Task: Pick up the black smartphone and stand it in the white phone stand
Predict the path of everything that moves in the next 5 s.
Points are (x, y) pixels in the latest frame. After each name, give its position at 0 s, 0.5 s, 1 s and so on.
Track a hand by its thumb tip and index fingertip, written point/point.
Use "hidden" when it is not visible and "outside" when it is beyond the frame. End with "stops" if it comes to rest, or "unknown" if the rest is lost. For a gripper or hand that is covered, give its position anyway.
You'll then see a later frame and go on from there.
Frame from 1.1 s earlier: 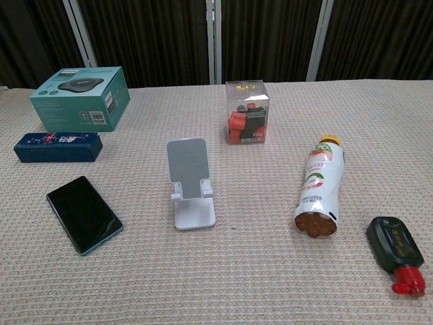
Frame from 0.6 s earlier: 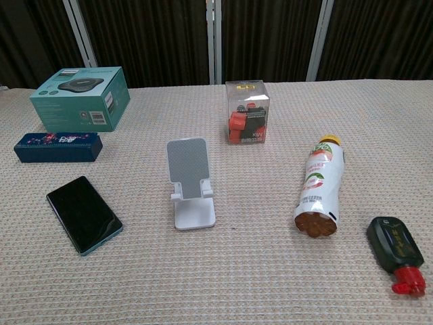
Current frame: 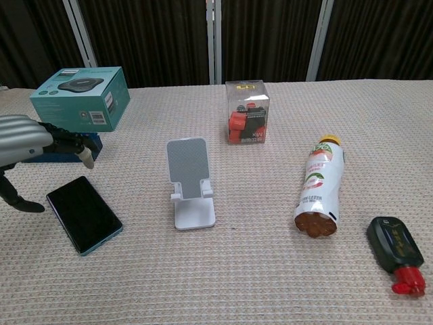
black smartphone: (84, 215) (84, 215) (85, 212) (84, 195) (91, 144) (154, 89) (175, 114) (185, 132) (186, 141) (187, 144) (187, 144)
five-fingered robot hand: (43, 209)/(91, 166) (60, 230)/(111, 196) (67, 232)/(115, 199) (69, 220)/(113, 187) (76, 170)/(124, 141) (130, 108)/(194, 105) (153, 139)/(218, 139) (163, 158)/(226, 159) (163, 166)/(229, 167) (158, 164)/(246, 164) (136, 106)/(229, 69)

